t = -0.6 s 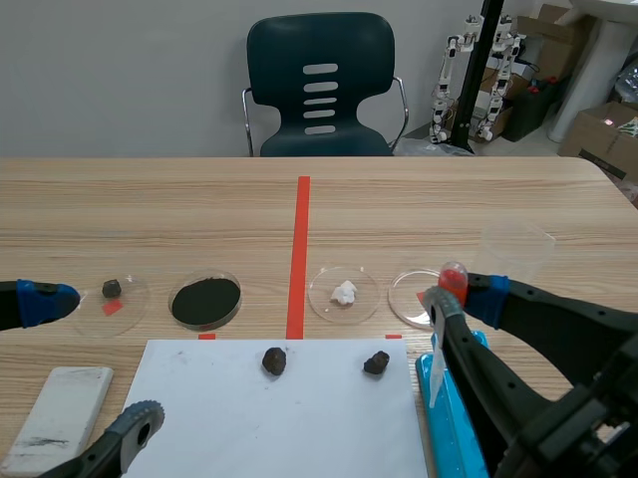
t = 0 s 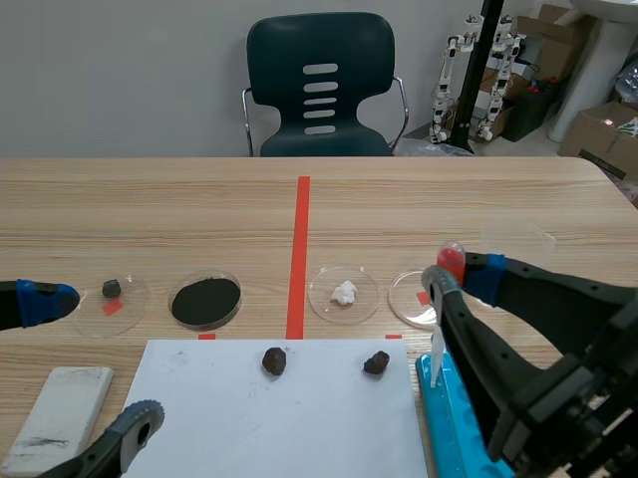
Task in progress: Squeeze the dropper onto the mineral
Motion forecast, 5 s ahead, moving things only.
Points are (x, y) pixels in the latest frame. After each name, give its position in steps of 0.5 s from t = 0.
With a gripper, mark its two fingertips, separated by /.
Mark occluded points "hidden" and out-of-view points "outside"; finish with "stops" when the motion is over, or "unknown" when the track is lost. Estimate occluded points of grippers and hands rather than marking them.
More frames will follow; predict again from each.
clear plastic dropper with red tape: (444, 310) (422, 256) (400, 203) (366, 189) (337, 215) (340, 230) stops
robot's right gripper: (444, 275)/(458, 266) (441, 214)/(455, 207) (405, 166)/(416, 161) (353, 161)/(362, 157) (326, 182)/(335, 177) (339, 195)/(347, 191) stops

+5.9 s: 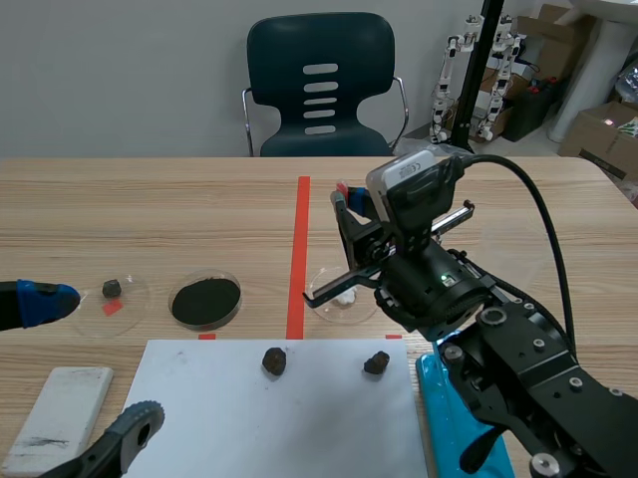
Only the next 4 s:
clear plastic dropper with red tape: (344, 230) (352, 221) (419, 235) (518, 287) (557, 318) stops
robot's right gripper: (344, 194)/(346, 193) (356, 183)/(359, 182) (421, 189)/(424, 187) (563, 279)/(566, 276) (571, 289)/(574, 287) stops

